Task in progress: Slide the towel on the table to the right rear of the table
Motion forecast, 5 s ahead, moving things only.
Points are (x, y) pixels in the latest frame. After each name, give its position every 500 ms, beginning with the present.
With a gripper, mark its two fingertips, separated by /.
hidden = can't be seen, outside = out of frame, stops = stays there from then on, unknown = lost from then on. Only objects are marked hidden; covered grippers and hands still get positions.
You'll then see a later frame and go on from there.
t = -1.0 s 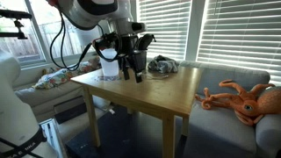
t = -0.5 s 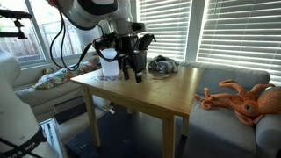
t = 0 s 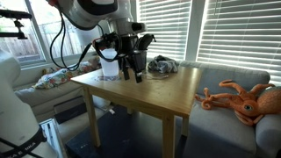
grey and white checked towel: (163, 65) (163, 65) (163, 65) (163, 65) (163, 65) (163, 65) (163, 65) (163, 65) (163, 65) (164, 68) (166, 72)
gripper: (139, 82)/(128, 80) (149, 68)/(136, 67) (160, 53)/(146, 51) (169, 55)/(154, 53) (171, 54)/(156, 53) (169, 59)/(155, 57) (173, 64)/(159, 63) (169, 67)/(162, 66) (168, 66)/(166, 66) (170, 68)/(169, 68) (172, 74)/(171, 74)

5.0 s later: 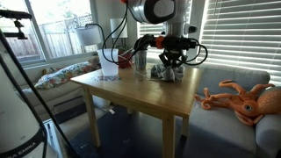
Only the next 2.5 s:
grey and white checked towel: (166, 72) (166, 78) (169, 83) (172, 88) stops
thin white cable: (142, 74) (138, 77) (137, 79) stops
gripper: (172, 74)/(171, 74) (166, 81)/(165, 81) (168, 85)/(167, 84) (174, 89)/(169, 86) (166, 65)/(155, 61) (149, 44)/(136, 44)

